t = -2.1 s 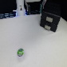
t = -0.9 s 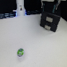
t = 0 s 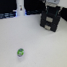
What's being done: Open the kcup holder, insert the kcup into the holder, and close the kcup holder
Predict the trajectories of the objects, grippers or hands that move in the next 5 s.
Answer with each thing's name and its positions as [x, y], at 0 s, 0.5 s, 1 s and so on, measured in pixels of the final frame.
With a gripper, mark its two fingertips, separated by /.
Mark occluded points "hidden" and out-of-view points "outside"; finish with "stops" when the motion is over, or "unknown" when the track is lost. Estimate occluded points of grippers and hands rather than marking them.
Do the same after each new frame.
black k-cup holder drawer with silver handle: [51, 15] [51, 15] [51, 15] [51, 15] [51, 15] [50, 17] [50, 18] [49, 21] [49, 24] [48, 25] [49, 25]
robot gripper: [47, 14]/[56, 16] [47, 16]/[55, 19] [46, 17]/[54, 21] [46, 19]/[53, 23] [46, 19]/[53, 22] [46, 21]/[52, 23] [45, 23]/[52, 26] [43, 27]/[51, 30] [42, 30]/[50, 34] [40, 32]/[49, 38] [34, 34]/[43, 42]

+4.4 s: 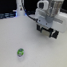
robot gripper: [41, 32]/[50, 37] [36, 34]/[44, 41] [30, 36]/[38, 46] [25, 40]/[32, 51] [21, 45]/[25, 57] [17, 51]/[18, 63] [17, 51]/[18, 64] [19, 51]/[20, 63] [20, 50]/[22, 61] [20, 51]/[21, 59] [20, 51]/[21, 58]

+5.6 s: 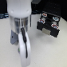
white k-cup with green lid: [21, 52] [28, 39] [36, 29] [44, 18] [49, 15] [54, 13] [57, 11] [57, 12] [55, 13] [54, 12] [52, 12]
robot gripper: [21, 48]/[23, 55] [27, 36]/[30, 45] [34, 25]/[39, 32] [42, 15]/[48, 19] [46, 12]/[53, 16] [51, 10]/[58, 13] [54, 9]/[61, 11] [54, 10]/[61, 12] [52, 10]/[59, 13] [51, 10]/[58, 13] [50, 10]/[56, 12]

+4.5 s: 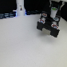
white k-cup with green lid: [54, 12] [52, 12] [51, 12] [51, 13] [51, 15] [50, 16] [50, 17] [50, 19] [49, 21] [49, 21] [49, 22]
robot gripper: [51, 10]/[58, 13] [50, 10]/[56, 12] [48, 10]/[55, 12] [48, 11]/[54, 13] [48, 12]/[55, 15] [48, 13]/[54, 16] [47, 15]/[54, 17] [47, 17]/[53, 19] [47, 19]/[53, 21] [46, 19]/[54, 22] [46, 19]/[56, 21]

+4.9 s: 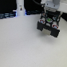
black k-cup holder drawer with silver handle: [49, 24] [49, 24] [49, 24] [49, 24] [49, 24] [49, 24] [49, 24] [49, 24] [49, 22] [50, 19] [51, 16]
robot gripper: [46, 19]/[55, 22] [45, 18]/[56, 20] [44, 17]/[56, 19] [42, 23]/[56, 25] [42, 31]/[56, 36] [43, 32]/[55, 35] [43, 34]/[53, 34] [44, 34]/[53, 32] [47, 32]/[55, 30] [51, 29]/[57, 26] [52, 25]/[58, 22]

